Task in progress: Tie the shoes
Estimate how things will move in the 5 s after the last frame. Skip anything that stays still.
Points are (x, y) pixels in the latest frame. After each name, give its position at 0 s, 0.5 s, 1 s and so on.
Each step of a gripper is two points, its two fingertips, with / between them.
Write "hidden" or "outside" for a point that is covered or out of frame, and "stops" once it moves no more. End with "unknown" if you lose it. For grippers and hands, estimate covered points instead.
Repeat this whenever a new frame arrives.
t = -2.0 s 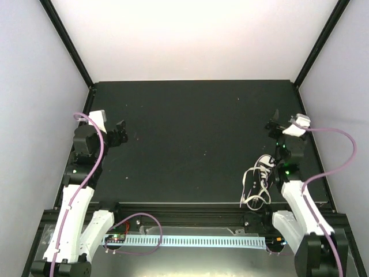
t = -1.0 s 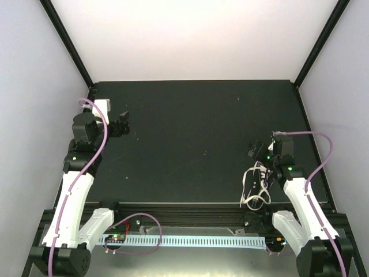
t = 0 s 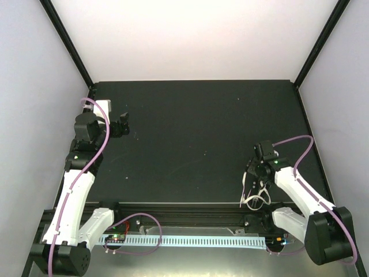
black sneaker with white laces: (261, 182) (252, 176) (223, 155) (195, 157) (199, 164) (204, 171) stops
left gripper: (127, 113)/(129, 130) (127, 113)/(129, 130) (127, 113)/(129, 130) (131, 117)/(133, 134) (156, 142)/(154, 156) (181, 167)/(176, 178) (203, 190)/(198, 197) (208, 196)/(205, 200) (199, 189)/(198, 191) (169, 170)/(169, 172) (166, 171)/(166, 173)
right gripper: (254, 163)/(247, 171) (247, 162)/(243, 167) (221, 141)/(217, 148) (189, 144)/(187, 150) (202, 145)/(202, 153) (216, 145)/(216, 156) (222, 148)/(223, 160) (226, 153)/(227, 166) (225, 158)/(227, 171) (215, 157)/(216, 169) (185, 158)/(193, 168)

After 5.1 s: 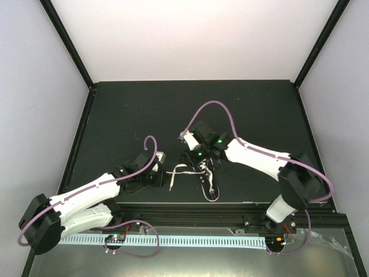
black sneaker with white laces: (205, 173) (205, 173) (205, 173) (205, 173) (205, 173) (205, 173) (205, 173) (204, 173) (197, 168) stops
left gripper: (167, 171)/(167, 173) (165, 172)/(165, 174) (163, 173)/(163, 175) (161, 174)/(161, 175) (161, 171)/(161, 173) (160, 168)/(160, 170) (161, 164)/(161, 166) (160, 163)/(160, 164) (160, 160)/(160, 162) (164, 161)/(164, 162) (168, 162)/(168, 164)
right gripper: (180, 159)/(189, 168) (178, 159)/(185, 167) (177, 160)/(182, 166) (175, 161)/(179, 165) (213, 141)/(213, 144) (223, 167)/(224, 172) (212, 170)/(213, 179) (205, 167)/(207, 177) (196, 161)/(197, 171) (190, 157)/(191, 166) (181, 158)/(182, 164)

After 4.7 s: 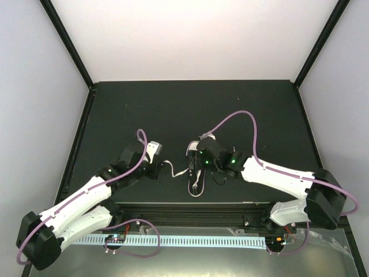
left gripper: (165, 161)/(165, 163) (170, 163)/(170, 165) (173, 163)/(173, 166) (175, 162)/(174, 166) (183, 158)/(182, 163) (190, 156)/(189, 160) (191, 154)/(191, 157) (191, 155)/(190, 158) (191, 158)/(191, 160) (193, 158)/(192, 160) (194, 159)/(193, 162)
right gripper: (188, 156)/(189, 164) (177, 160)/(178, 164) (175, 160)/(176, 162) (179, 156)/(179, 158) (189, 149)/(190, 152) (195, 146)/(196, 149) (195, 142)/(196, 145) (198, 132)/(199, 139) (216, 140)/(216, 150) (233, 155)/(232, 163) (233, 154)/(233, 159)

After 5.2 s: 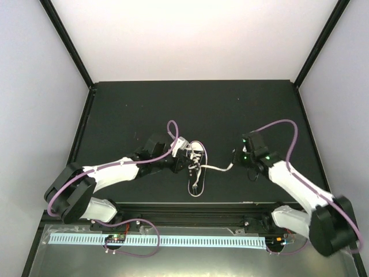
left gripper: (194, 160)/(193, 162) (196, 158)/(195, 161) (198, 155)/(198, 160) (200, 154)/(200, 160) (201, 155)/(201, 160) (202, 156)/(202, 160) (202, 156)/(202, 160) (197, 158)/(196, 160) stops
right gripper: (234, 154)/(234, 158) (222, 144)/(222, 147) (210, 136)/(211, 139) (204, 132)/(204, 135) (203, 132)/(204, 134) (202, 132)/(203, 134) (202, 131)/(203, 134) (190, 123)/(191, 126) (187, 126)/(188, 133) (193, 137)/(195, 144) (198, 138)/(200, 143)

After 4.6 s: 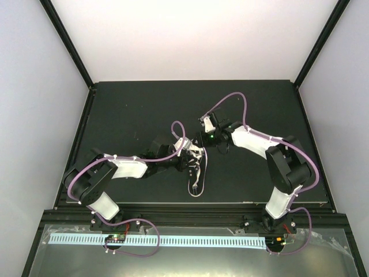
left gripper: (195, 158)/(194, 160) (195, 158)/(194, 160) (195, 158)/(194, 160) (195, 158)/(195, 160) (195, 158)/(195, 160) (195, 158)/(195, 161) (195, 159)/(194, 161) (193, 159)/(193, 162) (189, 158)/(189, 161) stops
right gripper: (193, 138)/(196, 145) (199, 138)/(201, 142) (204, 140)/(204, 143) (194, 164)/(196, 169) (191, 174)/(194, 180) (197, 165)/(198, 169) (194, 163)/(195, 166) (194, 163)/(195, 166) (197, 162)/(198, 164) (200, 160)/(201, 163) (200, 160)/(201, 163)

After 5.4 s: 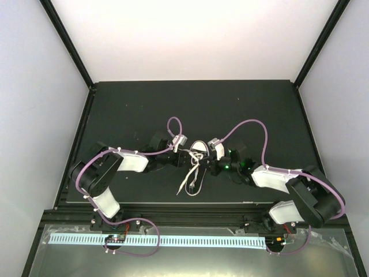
left gripper: (191, 155)/(190, 160) (193, 156)/(192, 162) (195, 157)/(194, 163) (198, 158)/(197, 164) (199, 159)/(198, 164) (198, 158)/(197, 162) (198, 159)/(197, 162) (199, 160)/(198, 164) (199, 159)/(199, 163) (197, 158)/(197, 161) (196, 157)/(195, 160)

